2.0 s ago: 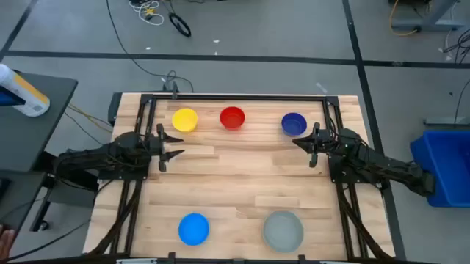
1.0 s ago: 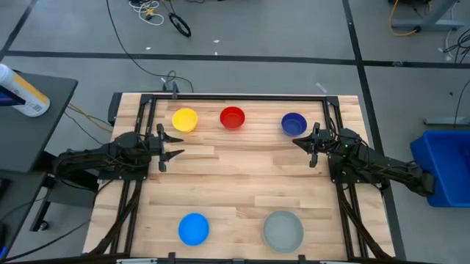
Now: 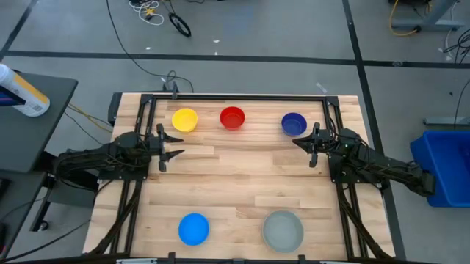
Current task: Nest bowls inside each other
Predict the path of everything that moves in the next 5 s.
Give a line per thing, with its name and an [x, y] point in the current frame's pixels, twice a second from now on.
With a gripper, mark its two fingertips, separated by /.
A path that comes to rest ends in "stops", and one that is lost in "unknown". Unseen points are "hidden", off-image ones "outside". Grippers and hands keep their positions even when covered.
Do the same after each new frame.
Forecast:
robot's left gripper: [184, 140]/[185, 150] [184, 140]/[185, 150] [184, 140]/[185, 150] [184, 140]/[185, 150] [184, 140]/[185, 150] [183, 137]/[184, 147] [181, 132]/[183, 141] stops
robot's right gripper: [292, 141]/[292, 141] [292, 141]/[292, 141] [292, 141]/[292, 141] [293, 139]/[293, 138] [293, 138]/[293, 137] [290, 145]/[290, 144] [289, 140]/[291, 136] [284, 133]/[288, 127] [281, 132]/[285, 125] [286, 134]/[290, 128] [283, 136]/[287, 130]

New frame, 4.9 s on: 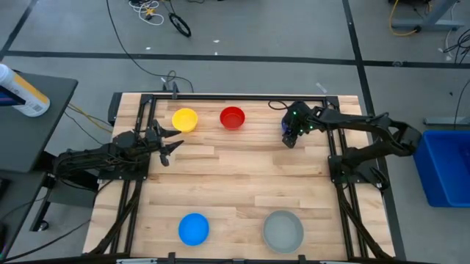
dark blue bowl: [294, 124] [294, 124] [293, 124] [285, 128] [272, 134] [265, 145] [279, 160] [292, 166] [294, 186] [290, 197] [288, 212]
robot's right gripper: [283, 136]/[287, 130] [285, 138]/[288, 132] [285, 138]/[288, 134] [286, 135]/[286, 135] [267, 142]/[267, 142] [264, 159]/[264, 159] [282, 174]/[282, 174] [299, 180]/[299, 180] [305, 197]/[305, 197] [300, 207]/[300, 207] [295, 227]/[295, 227]

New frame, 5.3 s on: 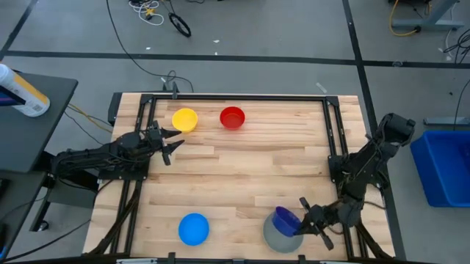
robot's left gripper: [182, 133]/[185, 141] [182, 133]/[185, 141] [182, 133]/[185, 141] [182, 133]/[185, 141] [182, 133]/[185, 141] [185, 142]/[187, 150] [186, 140]/[188, 148] [186, 140]/[188, 148] [190, 147]/[190, 155] [191, 143]/[193, 151] [194, 127]/[199, 133]
robot's right gripper: [293, 234]/[293, 234] [290, 238]/[290, 238] [286, 237]/[286, 236] [287, 241]/[285, 233] [265, 213]/[264, 202] [255, 178]/[256, 167] [270, 166]/[271, 156] [295, 175]/[294, 166] [295, 181]/[293, 174] [293, 173]/[292, 166] [293, 167]/[292, 160]

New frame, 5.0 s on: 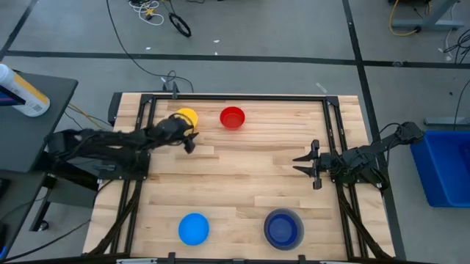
yellow bowl: [185, 120] [188, 120] [192, 119] [205, 125] [228, 149] [258, 178] [276, 198] [282, 212] [288, 225] [280, 224] [280, 224]
robot's left gripper: [194, 127]/[199, 133] [201, 123]/[206, 129] [201, 126]/[201, 127] [211, 131]/[211, 132] [233, 162]/[233, 163] [261, 194]/[261, 195] [277, 219]/[277, 219] [278, 229]/[278, 229] [286, 238]/[286, 238] [278, 238]/[278, 238] [282, 232]/[278, 245]

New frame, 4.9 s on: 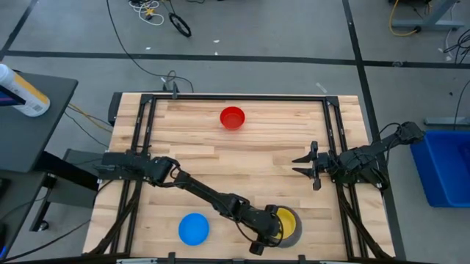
robot's left gripper: [282, 233]/[278, 245] [295, 230]/[291, 244] [296, 230]/[293, 239] [297, 223]/[296, 229] [295, 228]/[295, 228] [292, 230]/[292, 230] [274, 198]/[274, 198] [223, 202]/[223, 202] [200, 211]/[200, 211] [195, 214]/[196, 219] [194, 208]/[197, 219]

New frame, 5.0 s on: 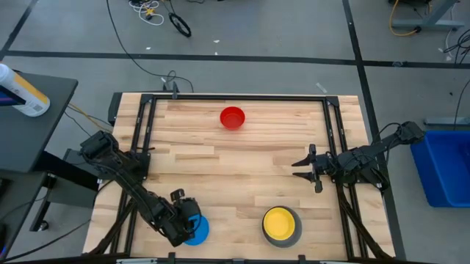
light blue bowl: [193, 229] [193, 229] [213, 227] [241, 222] [265, 217] [280, 220] [277, 223] [275, 223] [273, 224] [267, 223] [264, 223]
large gray bowl: [282, 227] [282, 227] [282, 227] [282, 227] [282, 227] [282, 227] [282, 227] [280, 226] [276, 225] [270, 224] [268, 224]
robot's left gripper: [194, 209]/[197, 220] [194, 210]/[196, 218] [207, 208]/[207, 208] [244, 204]/[244, 204] [264, 197]/[264, 197] [281, 203]/[281, 203] [279, 205]/[279, 205] [278, 205]/[278, 206] [277, 209]/[277, 209] [270, 206]/[270, 206] [266, 206]/[266, 208]

